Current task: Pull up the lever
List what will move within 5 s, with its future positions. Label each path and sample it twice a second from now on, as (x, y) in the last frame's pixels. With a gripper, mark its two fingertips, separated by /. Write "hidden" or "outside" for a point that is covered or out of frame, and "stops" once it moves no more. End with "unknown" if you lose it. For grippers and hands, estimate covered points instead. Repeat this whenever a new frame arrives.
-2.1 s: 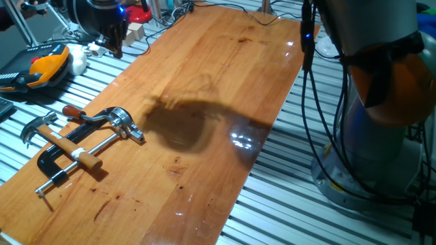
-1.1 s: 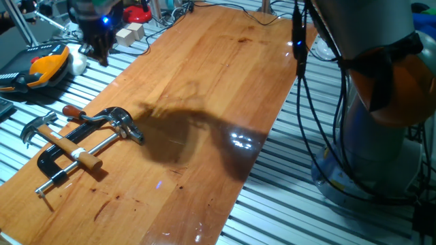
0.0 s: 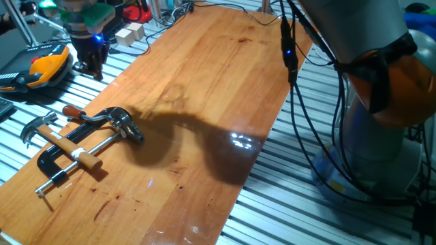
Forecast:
gripper: (97, 77)/(97, 77) (97, 77)/(97, 77) (97, 77)/(97, 77) (93, 81)/(93, 81) (88, 94)/(88, 94) (85, 99)/(85, 99) (85, 102)/(85, 102) (84, 104)/(84, 104) (85, 108)/(85, 108) (86, 111)/(86, 111) (86, 113)/(86, 113)

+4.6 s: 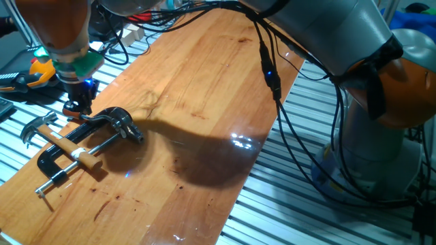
gripper: (86, 111)/(86, 111) (86, 113)/(86, 113) (85, 113)/(86, 113) (80, 117)/(89, 108) (82, 116)/(89, 110) (83, 116)/(89, 110) (83, 117)/(90, 111) (83, 118)/(90, 111) (84, 117)/(89, 112) (85, 115)/(88, 112) (80, 114)/(86, 108)

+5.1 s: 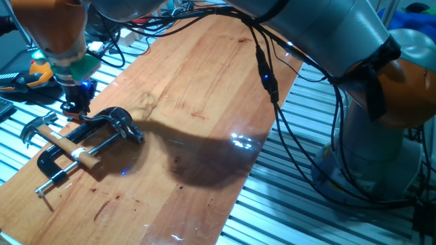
gripper: (82, 112)/(84, 109) (83, 110)/(83, 110) (83, 110)/(83, 110) (83, 110)/(83, 110) (81, 115)/(86, 109) (83, 118)/(89, 112) (83, 120)/(90, 114) (83, 119)/(89, 113) stops

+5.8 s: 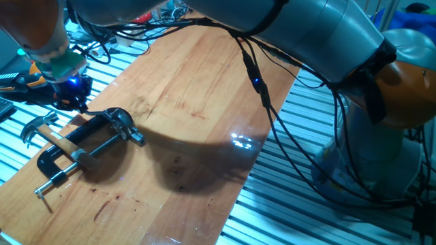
gripper: (78, 109)/(81, 107) (76, 105)/(79, 103) (76, 103)/(79, 101) (78, 102)/(79, 101) (73, 104)/(82, 97) (62, 102)/(80, 88) (63, 100)/(76, 89) (62, 99)/(76, 89) (65, 98)/(73, 91) (65, 96)/(74, 89) (66, 95)/(74, 88)

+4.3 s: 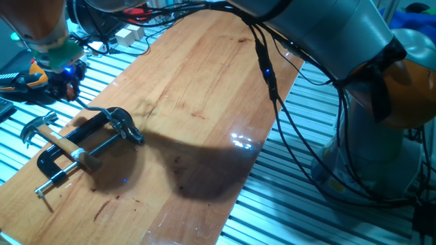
gripper: (65, 97)/(74, 90) (65, 95)/(74, 88) (67, 96)/(76, 89) (68, 96)/(76, 89) (68, 94)/(76, 87) (70, 93)/(78, 86) (72, 93)/(80, 85) (75, 93)/(82, 86) (79, 89)/(80, 88) (75, 90)/(82, 84) (65, 91)/(83, 78)

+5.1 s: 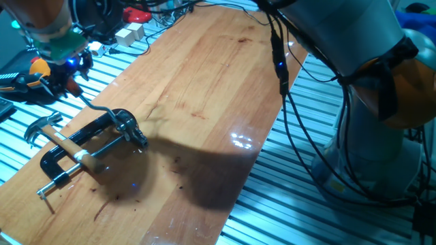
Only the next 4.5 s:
gripper: (64, 92)/(83, 78) (64, 94)/(78, 84) (68, 88)/(78, 81) (70, 88)/(80, 80) (75, 86)/(84, 78) stops

